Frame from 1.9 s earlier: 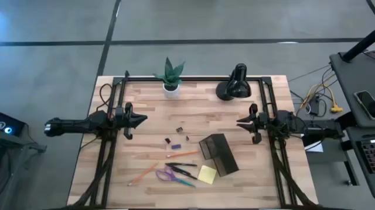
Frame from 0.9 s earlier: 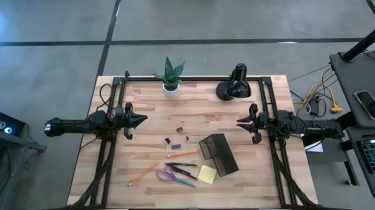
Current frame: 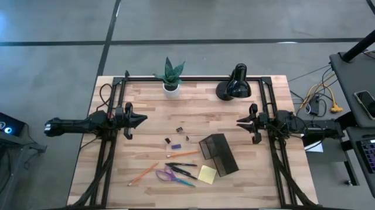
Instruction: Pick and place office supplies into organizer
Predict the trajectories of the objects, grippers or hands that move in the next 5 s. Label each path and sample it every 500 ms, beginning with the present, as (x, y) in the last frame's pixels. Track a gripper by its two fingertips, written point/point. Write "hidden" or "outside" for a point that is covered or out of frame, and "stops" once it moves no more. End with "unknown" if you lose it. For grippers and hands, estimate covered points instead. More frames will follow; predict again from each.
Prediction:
robot's left gripper: (148, 118)/(148, 118) (148, 118)/(148, 118) (148, 118)/(148, 118) (148, 118)/(148, 118) (148, 118)/(148, 118) (147, 117)/(147, 117) (142, 113)/(142, 113) (139, 110)/(139, 110) stops
robot's right gripper: (236, 124)/(236, 122) (244, 142)/(242, 140) (245, 169)/(243, 167) (243, 183)/(242, 180) (233, 201)/(232, 198) (212, 202)/(213, 199) (199, 185)/(200, 183) (194, 178)/(195, 176) (197, 170)/(199, 168) (194, 164)/(196, 162) (189, 159)/(191, 156)

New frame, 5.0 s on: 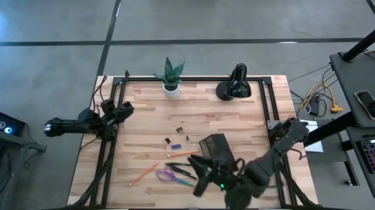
black mesh desk organizer: (219, 154) (219, 154) (219, 154) (219, 154) (219, 154) (219, 154) (219, 154) (220, 149) (219, 146) stops
robot's left gripper: (136, 110)/(136, 110) (133, 113)/(133, 113) (128, 113)/(127, 113) (135, 114)/(132, 116) (137, 115)/(135, 118) (149, 122)/(148, 124) (153, 124)/(152, 126) (155, 125)/(154, 127) (155, 125)/(154, 128) (162, 131)/(161, 134) (175, 141)/(174, 144)
robot's right gripper: (189, 157)/(190, 155) (184, 141)/(186, 139) (182, 133)/(185, 131) (189, 146)/(195, 139) (224, 185)/(229, 181) (230, 197)/(236, 196) (221, 188)/(225, 186) (216, 174)/(218, 172) (215, 173)/(217, 172) (208, 163)/(210, 163) (220, 144)/(221, 144)

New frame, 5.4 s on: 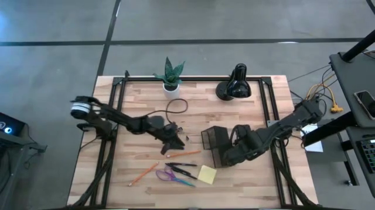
black mesh desk organizer: (219, 146) (219, 146) (220, 146) (222, 146) (219, 146) (209, 149) (209, 149) (209, 149) (211, 149) (219, 143) (218, 124)
robot's left gripper: (185, 145)/(184, 148) (198, 139)/(198, 141) (201, 142)/(201, 142) (210, 140)/(210, 141) (218, 139)/(218, 140) (214, 133)/(214, 134) (203, 119)/(203, 119) (202, 116)/(202, 116) (204, 126)/(204, 127) (200, 137)/(200, 138) (199, 138)/(199, 138)
robot's right gripper: (240, 147)/(241, 147) (236, 145)/(237, 145) (237, 143)/(239, 143) (232, 147)/(233, 147) (229, 151)/(230, 151) (232, 148)/(233, 148) (217, 153)/(218, 153) (212, 152)/(213, 152) (217, 149)/(218, 149) (220, 138)/(221, 138) (217, 130)/(218, 129)

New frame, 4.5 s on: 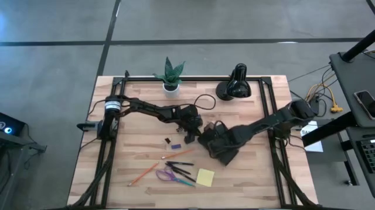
black mesh desk organizer: (219, 143) (218, 124) (217, 122) (217, 122) (217, 122) (217, 123) (216, 128) (214, 133) stops
robot's left gripper: (200, 137)/(200, 138) (199, 138)/(199, 138) (197, 125)/(197, 126) (180, 123)/(180, 123) (163, 123)/(163, 123) (163, 122)/(163, 123) (163, 124)/(163, 124) (162, 125)/(163, 125) (162, 129)/(162, 129) (158, 137)/(158, 138) (154, 139)/(154, 139)
robot's right gripper: (220, 138)/(221, 138) (217, 130)/(218, 129) (222, 130)/(223, 130) (216, 133)/(217, 129) (212, 127)/(209, 120) (211, 129)/(209, 125) (202, 131)/(202, 131) (199, 134)/(199, 133) (199, 132)/(199, 125) (182, 146)/(178, 139) (183, 144)/(181, 137)

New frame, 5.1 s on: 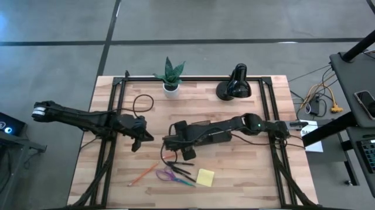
robot's right gripper: (183, 144)/(181, 137) (186, 143)/(185, 136) (186, 142)/(185, 135) (186, 141)/(186, 137) (186, 138)/(185, 137) (186, 136)/(186, 136) (186, 138)/(185, 133) (187, 136)/(187, 134) (188, 138)/(188, 138) (194, 135)/(194, 135) (205, 136)/(205, 136)

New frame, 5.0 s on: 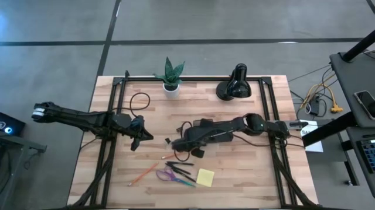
robot's right gripper: (205, 136)/(205, 136) (204, 138)/(205, 134) (178, 137)/(178, 131) (181, 135)/(179, 129) (182, 133)/(181, 130) (180, 132)/(180, 131) (178, 127)/(178, 127) (178, 134)/(178, 130) (175, 135)/(174, 130) (178, 130)/(178, 129) (177, 123)/(177, 123)

